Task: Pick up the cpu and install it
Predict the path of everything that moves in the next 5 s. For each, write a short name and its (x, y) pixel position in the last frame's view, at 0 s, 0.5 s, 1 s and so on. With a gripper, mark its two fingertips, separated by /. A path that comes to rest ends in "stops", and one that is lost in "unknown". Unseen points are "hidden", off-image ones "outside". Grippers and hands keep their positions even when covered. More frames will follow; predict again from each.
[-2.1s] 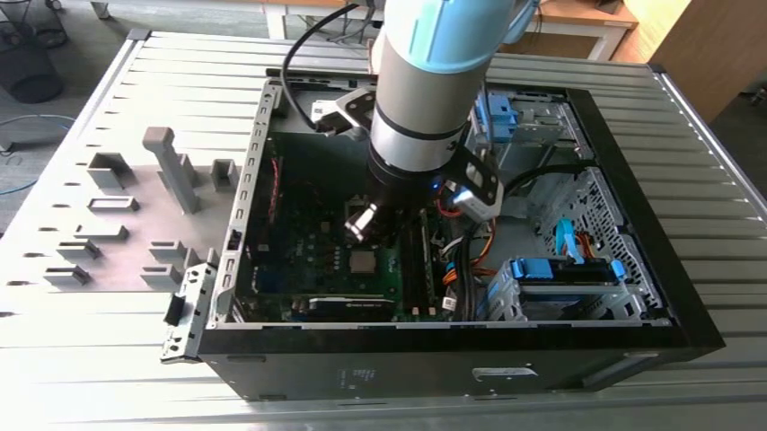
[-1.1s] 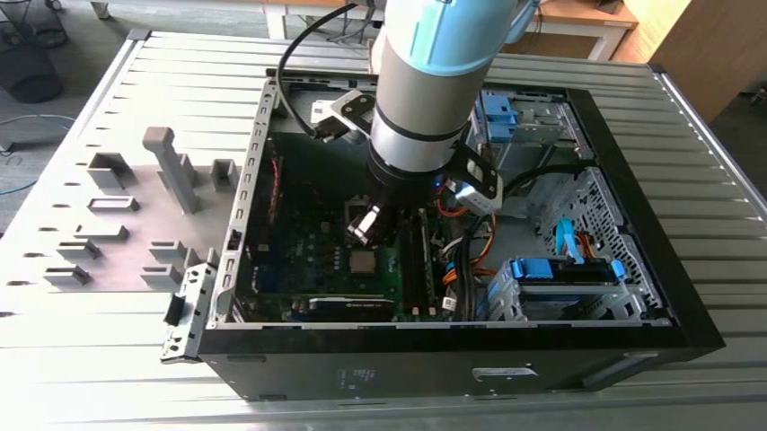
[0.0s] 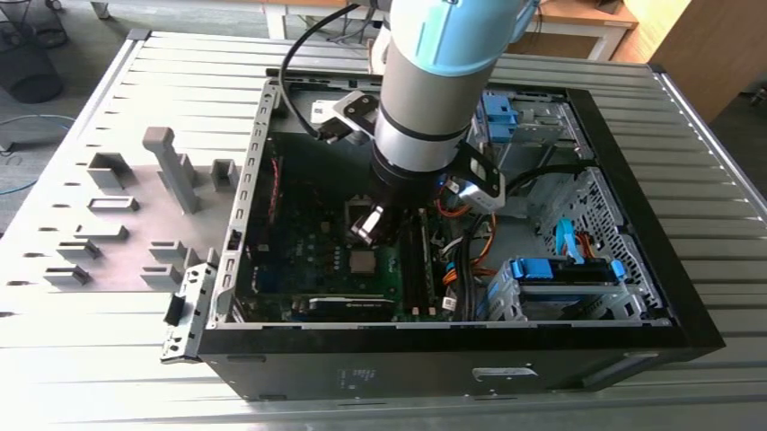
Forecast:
metal CPU socket lever: (378, 241) (378, 241) (378, 241) (378, 240) (379, 239) (379, 236) (380, 233) (381, 229) stops
gripper: (393, 241)/(393, 241) (393, 242)/(393, 242) (395, 242)/(395, 242) (398, 240)/(398, 241) (401, 237)/(400, 238) (400, 232)/(400, 233) (400, 229)/(400, 230) (399, 224)/(399, 224) (399, 220)/(398, 220) stops

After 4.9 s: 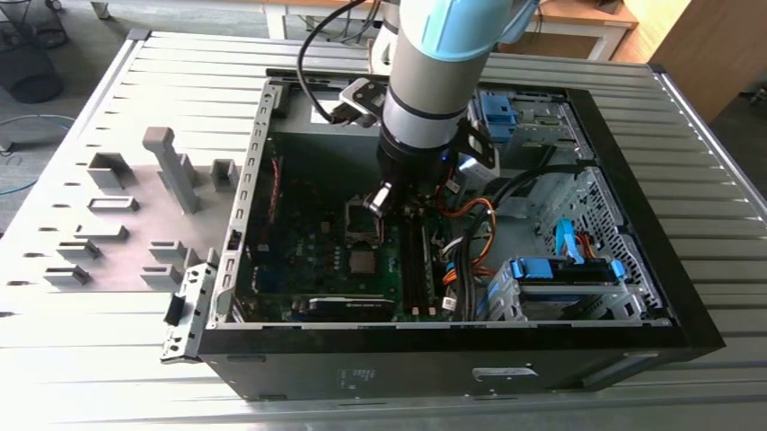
gripper: (397, 216)/(396, 217) (396, 214)/(396, 215) (395, 214)/(395, 214) (395, 213)/(394, 213) (394, 212)/(394, 212) (393, 212)/(393, 212) (393, 212)/(392, 212) (392, 212)/(392, 212) (392, 210)/(392, 210) (392, 207)/(392, 207) (387, 204)/(387, 204)

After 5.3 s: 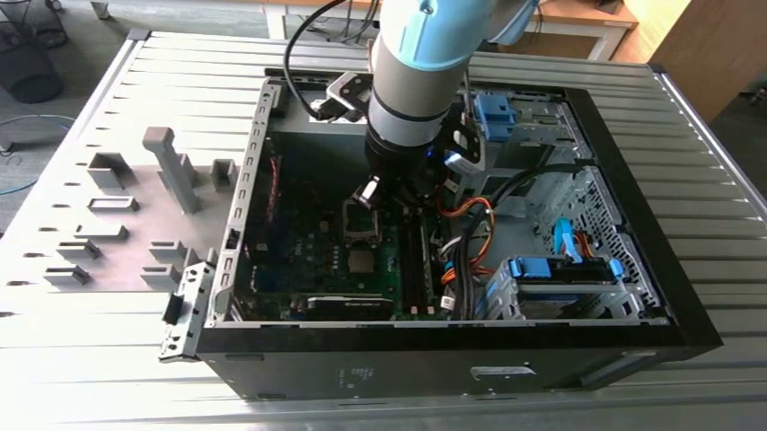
gripper: (387, 203)/(386, 203) (387, 202)/(386, 202) (387, 206)/(387, 206) (387, 210)/(387, 210) (388, 210)/(387, 211) (388, 210)/(388, 210) (389, 210)/(389, 211) (391, 212)/(390, 212) (392, 214)/(392, 214) stops

